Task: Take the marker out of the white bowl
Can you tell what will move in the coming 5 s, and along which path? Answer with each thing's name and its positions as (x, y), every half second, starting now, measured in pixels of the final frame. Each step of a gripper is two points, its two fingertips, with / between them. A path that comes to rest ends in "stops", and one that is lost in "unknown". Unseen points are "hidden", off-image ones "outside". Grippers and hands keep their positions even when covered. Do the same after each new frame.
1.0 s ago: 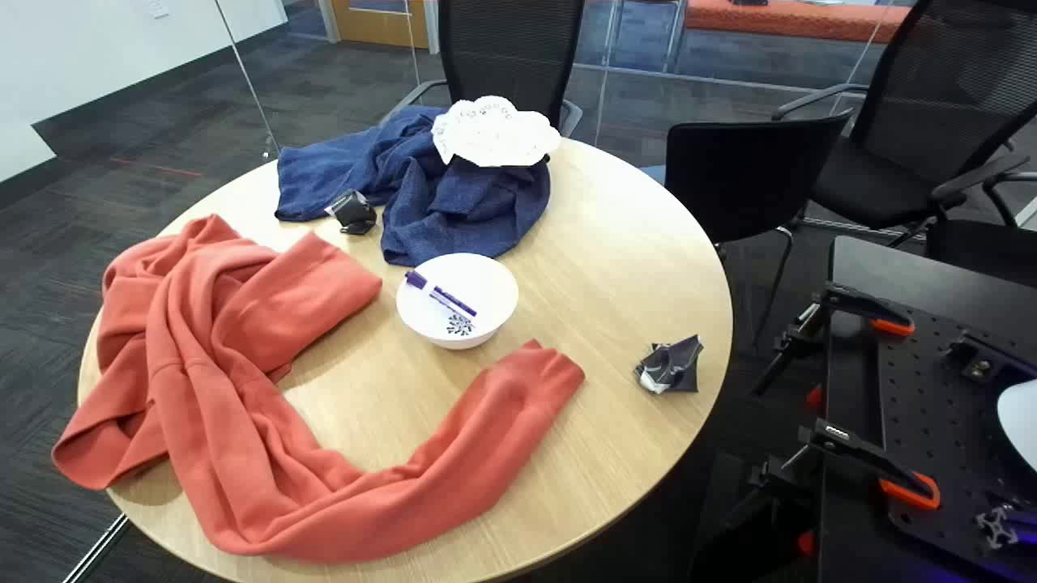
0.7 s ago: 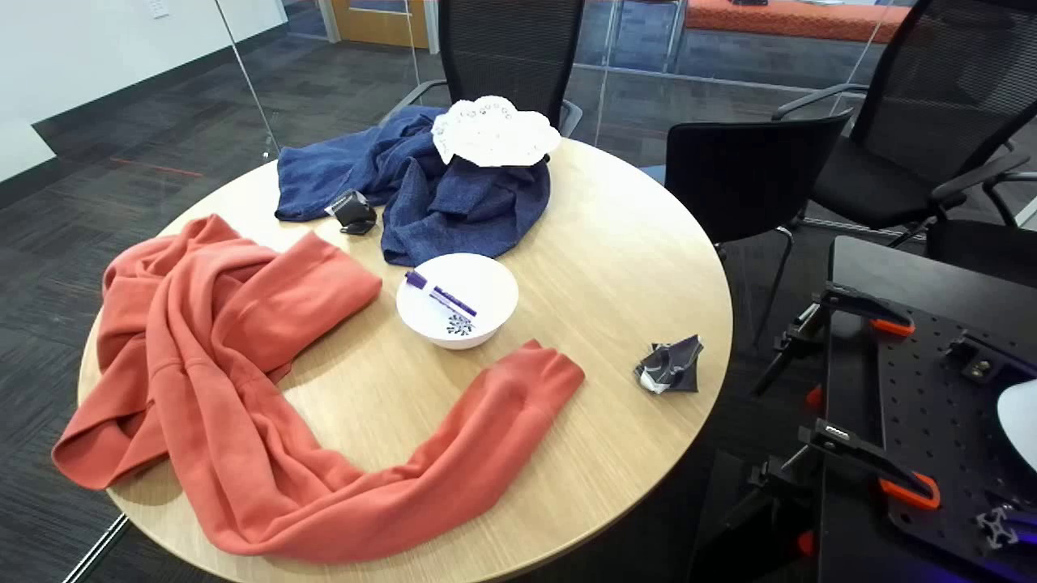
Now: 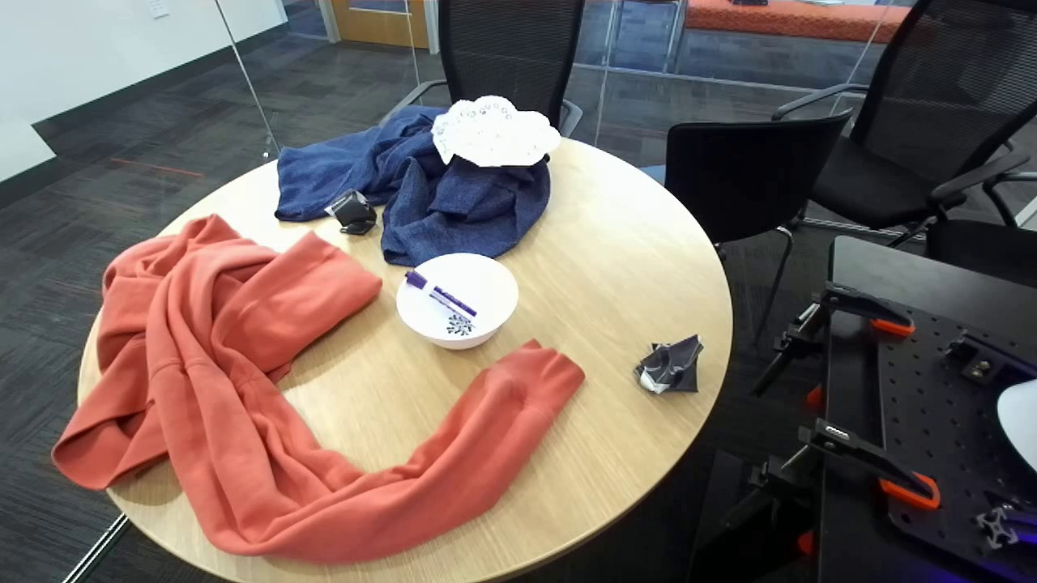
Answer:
gripper: outside (756, 12)/(748, 72) (630, 92)/(618, 159) (526, 127)/(507, 191) (480, 155)/(458, 213) (478, 154)/(452, 210) (480, 188)/(451, 237) (485, 223)/(462, 268) (483, 260)/(467, 296) (457, 274)/(440, 310) (449, 282)/(438, 305)

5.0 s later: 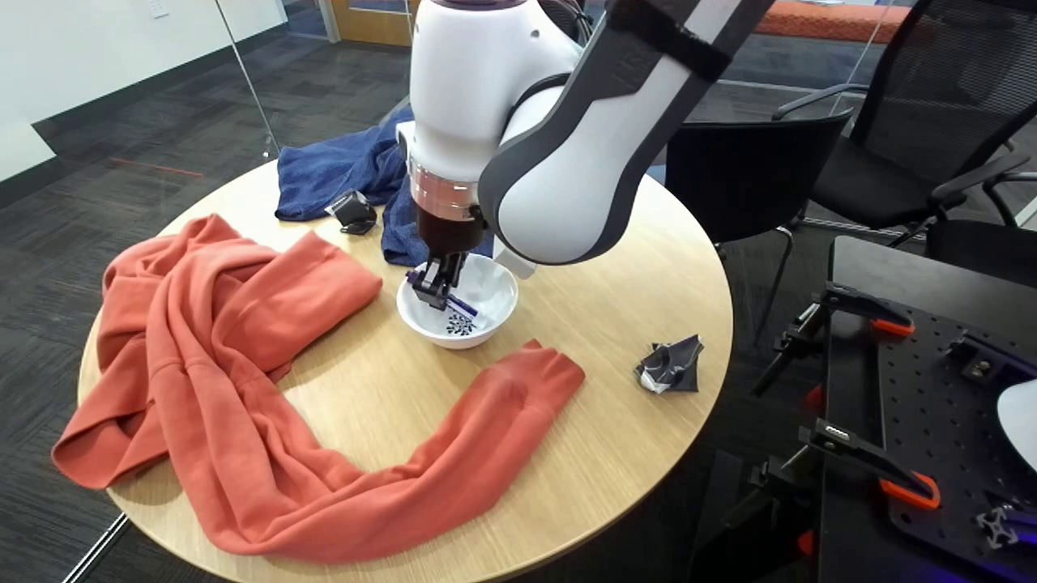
purple marker: (444, 296) (441, 284) (452, 220) (514, 200) (575, 180) (607, 217) (636, 228) (634, 244) (622, 260) (610, 253) (599, 236)
gripper: (449, 282)/(438, 305) (440, 283)/(435, 293) (446, 216)/(439, 226) (515, 150)/(508, 158) (566, 177)/(562, 186) (598, 216)/(600, 227) (628, 228)/(633, 238) (626, 246)/(631, 256) (617, 250)/(627, 269) (597, 216)/(620, 260) (588, 190)/(612, 237)

